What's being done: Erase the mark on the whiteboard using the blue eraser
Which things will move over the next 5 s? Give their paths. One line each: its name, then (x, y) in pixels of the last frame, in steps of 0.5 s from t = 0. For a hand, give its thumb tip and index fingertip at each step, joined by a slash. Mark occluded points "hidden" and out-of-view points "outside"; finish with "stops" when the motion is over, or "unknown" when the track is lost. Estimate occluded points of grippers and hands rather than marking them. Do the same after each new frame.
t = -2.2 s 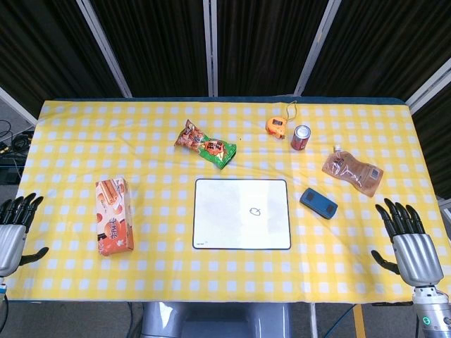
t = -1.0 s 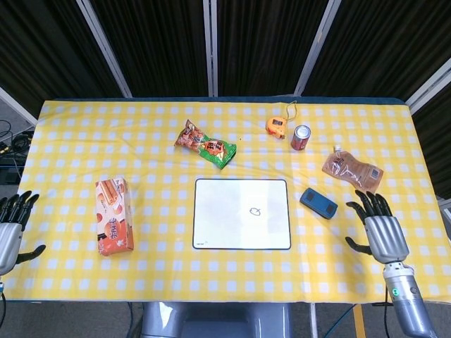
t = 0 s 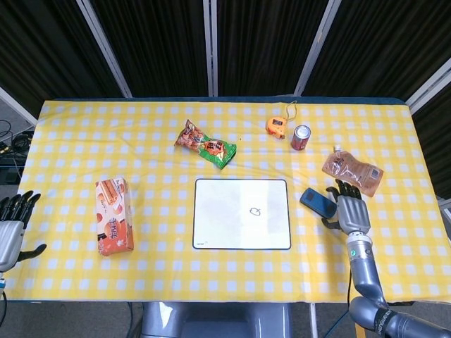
blue eraser: (319, 204) (319, 202) (319, 200) (315, 195) (304, 192) (260, 208) (237, 221) (249, 215) (266, 206) (261, 210) (247, 217)
right robot hand: (323, 218)/(326, 189) (323, 215)/(327, 187) (325, 211)/(329, 187) (323, 205)/(325, 185) (313, 202)/(315, 183) (270, 215)/(268, 195) (248, 227)/(244, 207) (260, 222)/(255, 201) (277, 213)/(272, 192) (273, 217)/(267, 196) (259, 224)/(252, 202)

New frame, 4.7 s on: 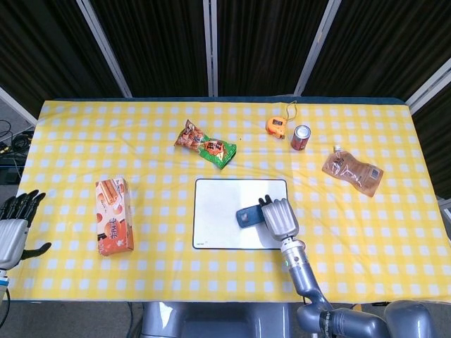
blue eraser: (254, 215) (241, 218) (240, 215) (255, 208) (261, 207) (236, 220) (256, 206) (285, 192) (268, 203) (250, 212) (244, 209)
right robot hand: (266, 222)/(260, 201) (253, 225)/(247, 204) (252, 222)/(246, 201) (266, 215)/(260, 194) (272, 213)/(266, 193) (247, 226)/(241, 206) (266, 213)/(261, 192) (294, 199)/(292, 178) (278, 211)/(274, 190) (260, 218)/(256, 198) (254, 216)/(249, 196)

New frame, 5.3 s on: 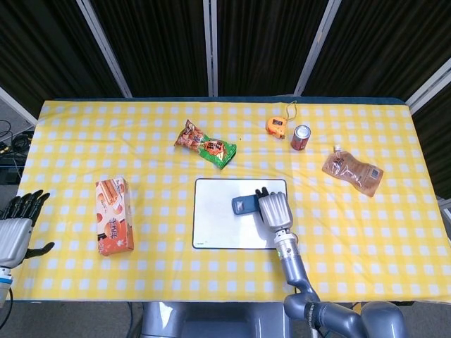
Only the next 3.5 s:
blue eraser: (251, 204) (262, 204) (252, 208) (267, 201) (304, 194) (329, 202) (327, 218) (325, 220)
left robot hand: (54, 243)/(49, 194) (56, 244)/(51, 194) (56, 244)/(52, 194) (55, 244)/(51, 194) (57, 244)/(53, 195) (60, 246)/(58, 196) (65, 247)/(65, 198) (63, 249)/(62, 199)
right robot hand: (261, 211)/(256, 191) (272, 211)/(268, 192) (263, 215)/(258, 195) (277, 209)/(274, 188) (314, 203)/(314, 182) (339, 212)/(341, 191) (338, 228)/(338, 206) (348, 229)/(352, 191)

